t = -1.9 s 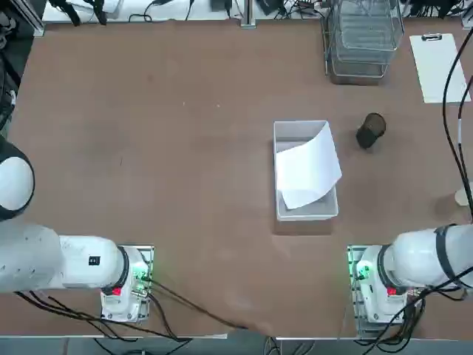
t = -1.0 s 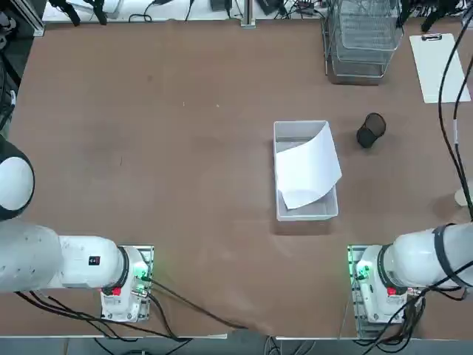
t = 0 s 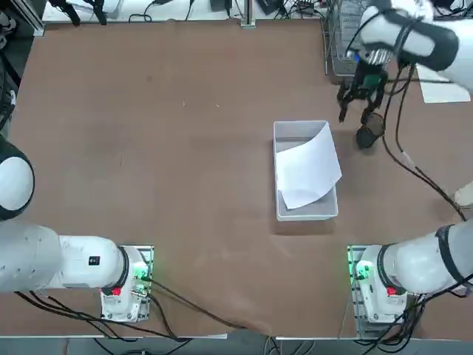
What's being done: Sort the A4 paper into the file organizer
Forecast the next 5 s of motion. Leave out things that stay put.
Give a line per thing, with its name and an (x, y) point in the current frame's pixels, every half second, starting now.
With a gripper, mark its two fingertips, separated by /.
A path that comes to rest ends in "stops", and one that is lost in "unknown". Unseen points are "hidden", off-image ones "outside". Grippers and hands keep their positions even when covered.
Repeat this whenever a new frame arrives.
white A4 paper sheet: (308, 169) (308, 169) (308, 169) (308, 169) (308, 169) (307, 170) (313, 163) (327, 109) (364, 51) (389, 35) (394, 30)
right gripper: (341, 121)/(364, 124) (330, 141)/(352, 144) (326, 151)/(345, 153) (326, 157)/(341, 159) (328, 160)/(340, 162) (330, 163)/(338, 164) (336, 147)/(341, 149) (356, 94)/(361, 95) (395, 34)/(400, 38) (417, 5)/(421, 9) outside

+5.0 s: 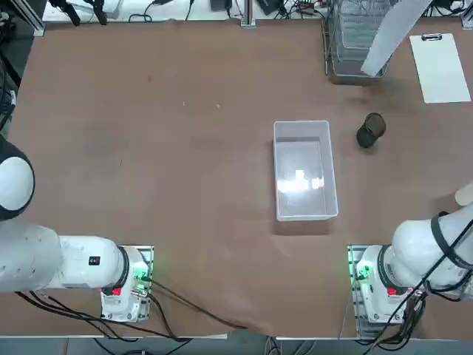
white A4 paper sheet: (394, 30) (396, 21) (393, 1) (384, 1) (386, 6) (387, 11) (379, 14) (370, 18) (365, 9) (364, 5) (364, 2)
right gripper: outside outside outside outside outside outside outside (395, 13)/(396, 19) (383, 11)/(385, 17) (376, 9)/(377, 15) (369, 9)/(370, 16)

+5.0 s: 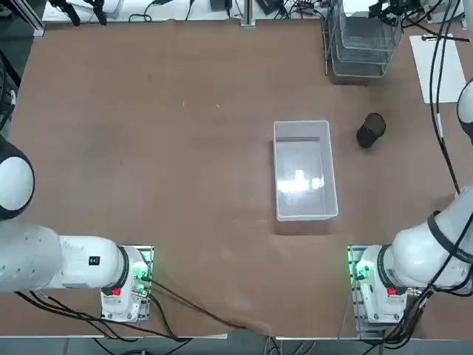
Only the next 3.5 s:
white A4 paper sheet: (364, 2) (365, 2) (367, 16) stops
right gripper: (369, 9)/(370, 16) (369, 5)/(370, 21) (373, 4)/(379, 30) (386, 4)/(398, 23) (399, 4)/(418, 16) (406, 8)/(429, 14) (407, 15)/(433, 18) (409, 20)/(436, 20)

